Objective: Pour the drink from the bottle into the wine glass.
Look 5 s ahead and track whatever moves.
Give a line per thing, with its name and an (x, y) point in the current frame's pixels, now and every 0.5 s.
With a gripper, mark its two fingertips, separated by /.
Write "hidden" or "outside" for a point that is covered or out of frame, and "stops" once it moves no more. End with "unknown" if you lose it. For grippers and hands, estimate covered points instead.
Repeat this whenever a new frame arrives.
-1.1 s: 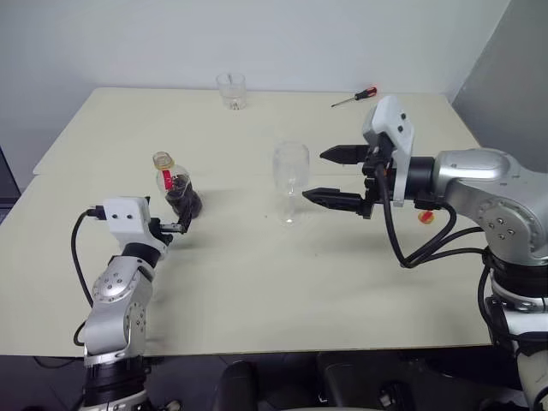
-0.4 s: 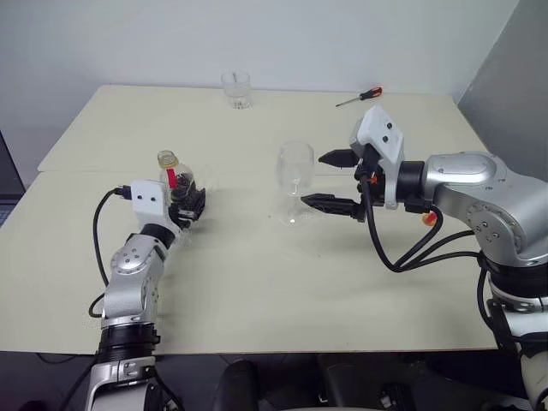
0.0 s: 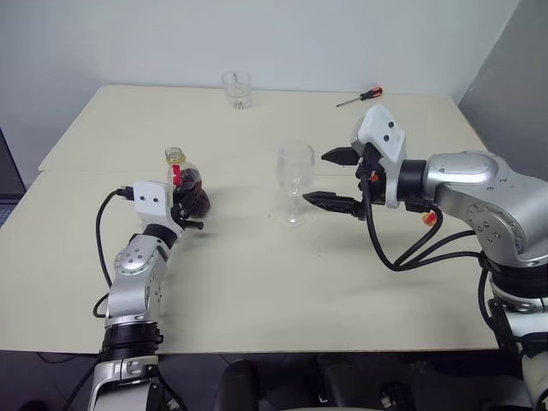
plastic cola bottle with red label: (188, 183) (195, 147) (225, 129) (242, 111) (255, 114) (262, 113) (267, 112) (272, 117) (274, 116) (270, 113) (270, 111)
left gripper: (173, 183)/(198, 182) (181, 148)/(207, 151) (211, 124)/(231, 143) (231, 102)/(243, 124) (246, 103)/(250, 125) (259, 103)/(255, 125) (267, 104)/(259, 124) (274, 108)/(265, 128) (276, 107)/(266, 127) (271, 104)/(262, 124) (270, 102)/(260, 122)
right gripper: (320, 158)/(302, 196) (363, 160)/(340, 191) (379, 156)/(351, 183) (374, 164)/(343, 193) (369, 169)/(336, 200) (370, 169)/(337, 199) (371, 168)/(338, 199) (372, 166)/(339, 197) (374, 165)/(340, 195) (374, 165)/(340, 195) (370, 168)/(337, 198)

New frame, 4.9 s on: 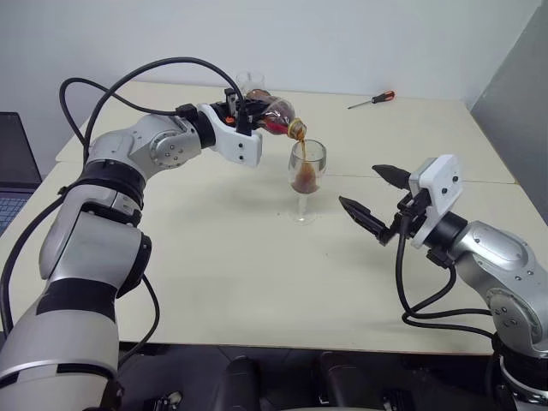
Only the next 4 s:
plastic cola bottle with red label: (270, 111) (271, 109) (271, 107) (270, 103) (270, 98) (271, 93) (247, 82) (220, 137) (214, 168)
left gripper: (270, 103)/(260, 122) (271, 101)/(261, 121) (271, 100)/(260, 120) (270, 95)/(260, 116) (270, 90)/(260, 111) (271, 84)/(262, 106) (236, 82)/(252, 98) (205, 139)/(228, 144) (188, 170)/(224, 176)
right gripper: (372, 167)/(338, 197) (366, 171)/(333, 201) (365, 171)/(333, 201) (367, 171)/(335, 201) (367, 168)/(335, 200) (367, 167)/(335, 198) (365, 167)/(334, 199) (363, 166)/(334, 199) (360, 166)/(333, 199)

